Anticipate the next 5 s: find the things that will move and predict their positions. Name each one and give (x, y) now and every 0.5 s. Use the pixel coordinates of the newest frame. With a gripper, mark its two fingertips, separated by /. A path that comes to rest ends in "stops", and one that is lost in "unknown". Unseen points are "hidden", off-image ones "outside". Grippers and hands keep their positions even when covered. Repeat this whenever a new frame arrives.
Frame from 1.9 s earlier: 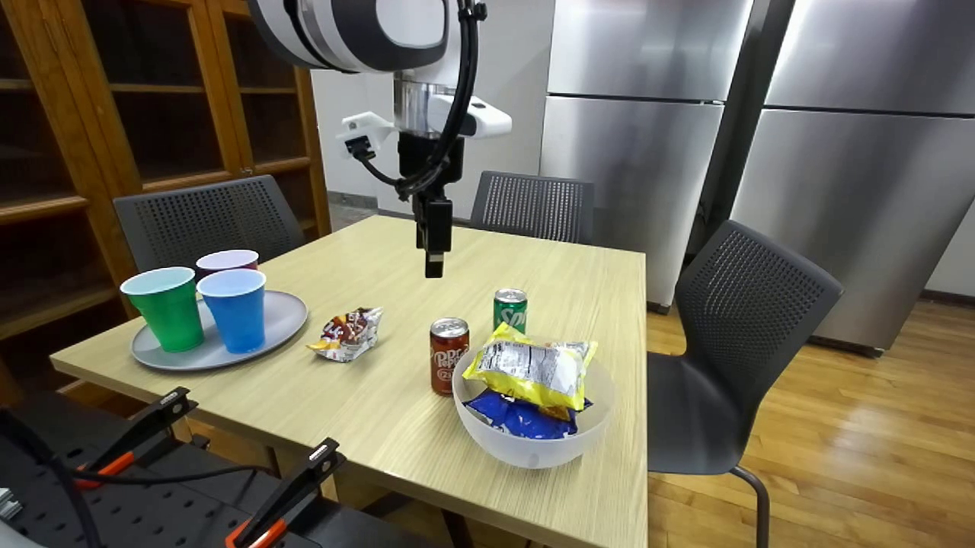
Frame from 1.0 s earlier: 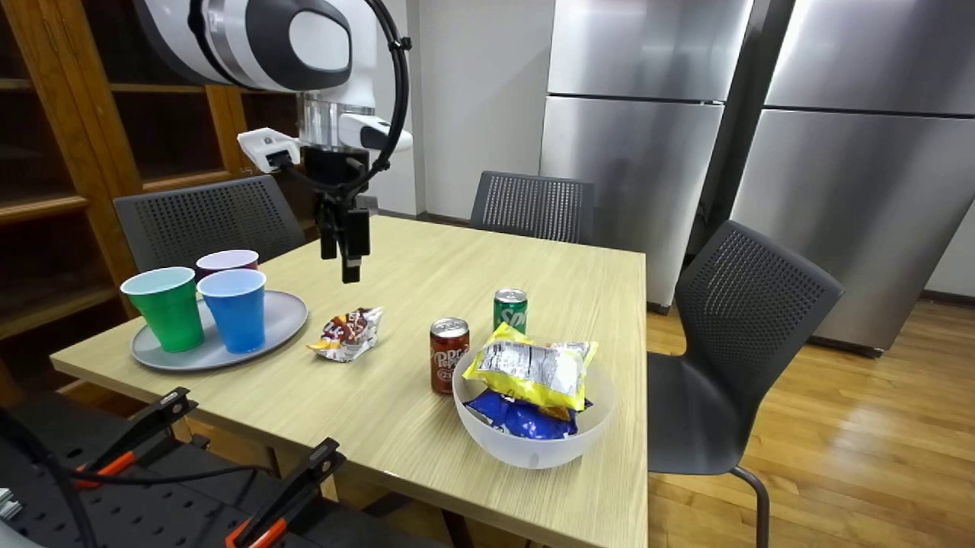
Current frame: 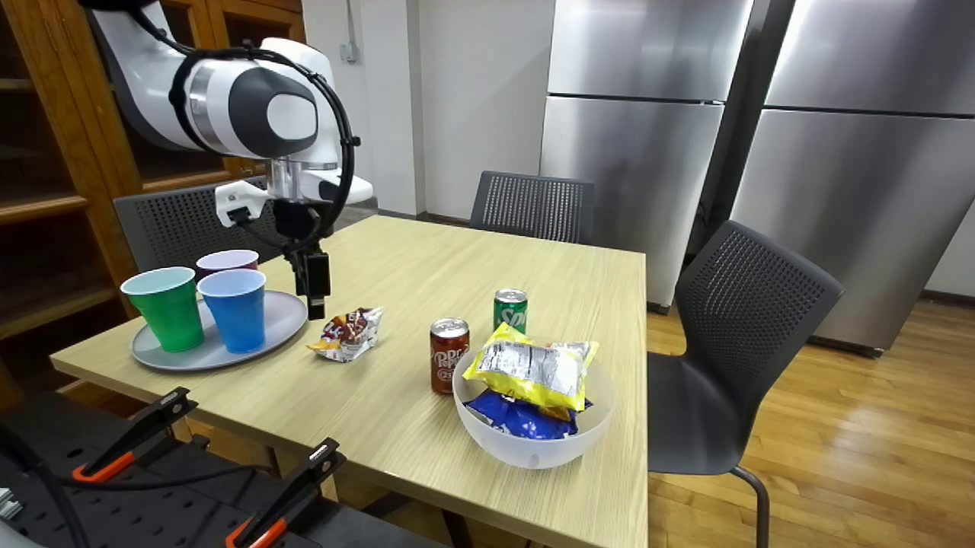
crumpled brown and orange snack bag: (347, 335) (347, 335) (348, 334) (351, 331) (354, 323) (354, 308) (355, 293) (361, 272) (377, 244) (402, 228) (428, 235)
gripper: (318, 317)/(302, 295) (329, 325)/(317, 303) (339, 327)/(329, 306) (345, 327)/(337, 309) (344, 324)/(342, 319) (343, 321)/(343, 321) (344, 302)/(344, 302) (347, 271)/(347, 271) (366, 244)/(366, 244) (389, 226)/(389, 225) (418, 226)/(418, 226)

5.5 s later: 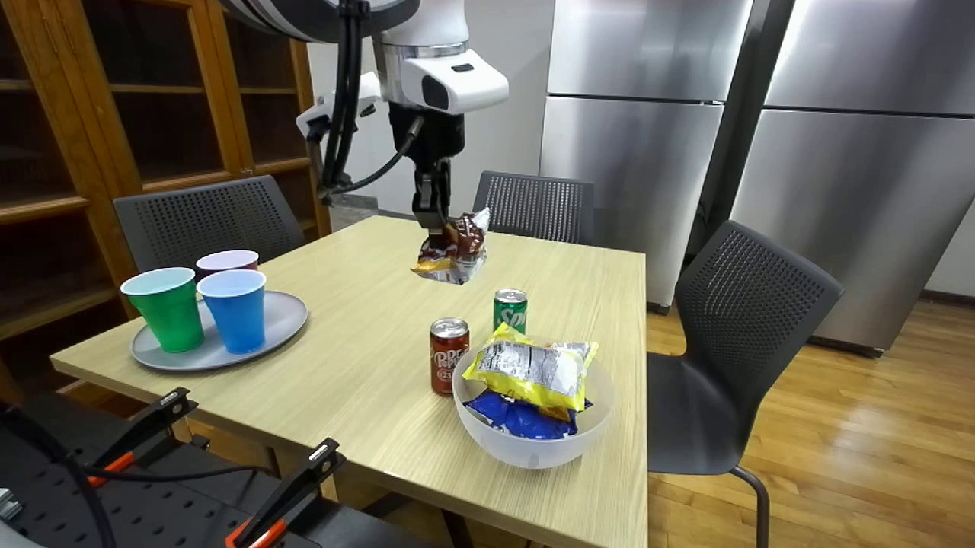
crumpled brown and orange snack bag: (452, 250) (481, 291) (497, 332) (511, 366) (524, 378) (524, 383) (522, 390) (521, 394) (519, 398) stops
gripper: (439, 247)/(439, 246) (466, 283)/(466, 283) (479, 322)/(480, 322) (491, 358)/(491, 358) (507, 368)/(507, 367) (507, 373)/(508, 372) (506, 383)/(506, 383) (507, 386)/(507, 386) (507, 391)/(516, 370) (506, 388)/(524, 349) (506, 359)/(522, 323)

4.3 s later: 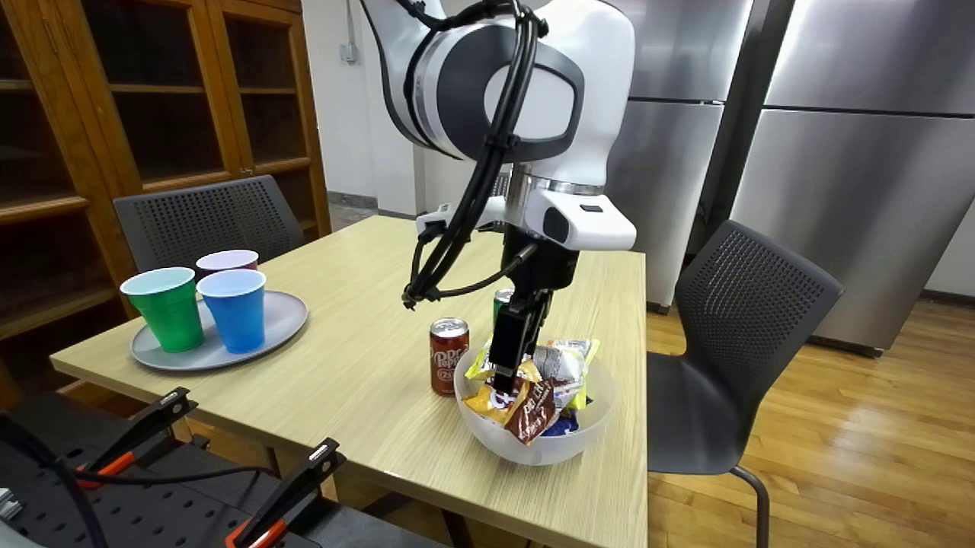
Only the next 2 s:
gripper: (506, 391)/(522, 356) (507, 371)/(523, 334) (505, 333)/(515, 299) (492, 299)/(491, 271) (462, 270)/(449, 250)

